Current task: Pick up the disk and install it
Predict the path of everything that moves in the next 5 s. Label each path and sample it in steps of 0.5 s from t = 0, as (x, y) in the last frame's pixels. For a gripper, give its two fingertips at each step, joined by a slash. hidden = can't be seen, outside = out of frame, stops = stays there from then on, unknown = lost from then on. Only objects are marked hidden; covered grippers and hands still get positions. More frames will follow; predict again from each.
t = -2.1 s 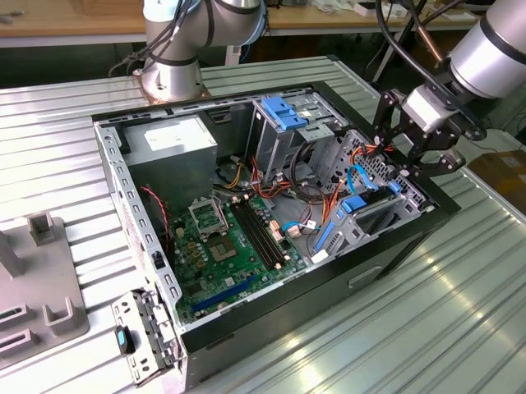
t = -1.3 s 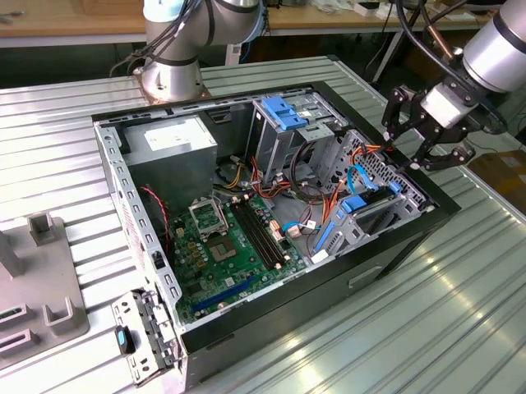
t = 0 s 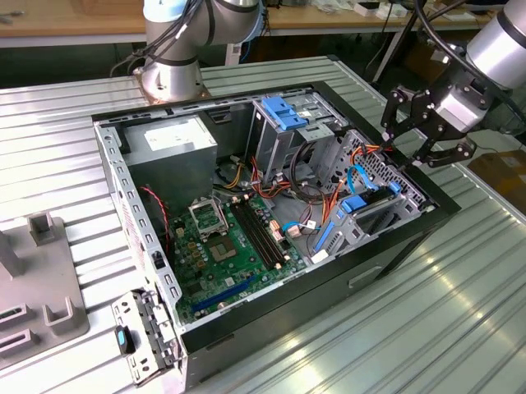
gripper: (385, 150)/(403, 166) (385, 149)/(404, 164) (388, 146)/(407, 160) (388, 146)/(407, 159) (391, 145)/(411, 157) (395, 144)/(416, 154) (395, 144)/(416, 154) (393, 144)/(414, 154) (393, 144)/(414, 153) (393, 143)/(415, 150) (393, 143)/(414, 147)

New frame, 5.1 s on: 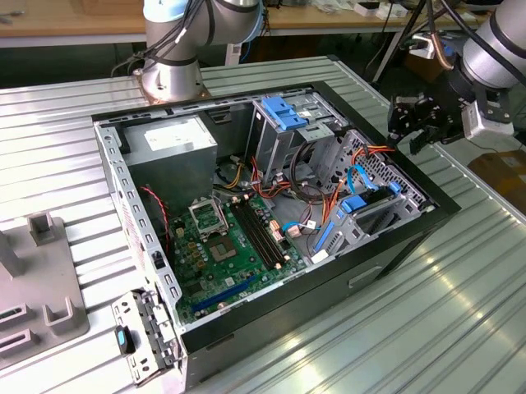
gripper: (394, 142)/(415, 146) (396, 146)/(417, 149) (397, 149)/(419, 152) (396, 149)/(417, 151) (394, 150)/(416, 151) (395, 150)/(416, 151) (392, 147)/(413, 147) (392, 147)/(413, 147) (396, 148)/(408, 147) (399, 148)/(404, 148) (399, 148)/(403, 148)

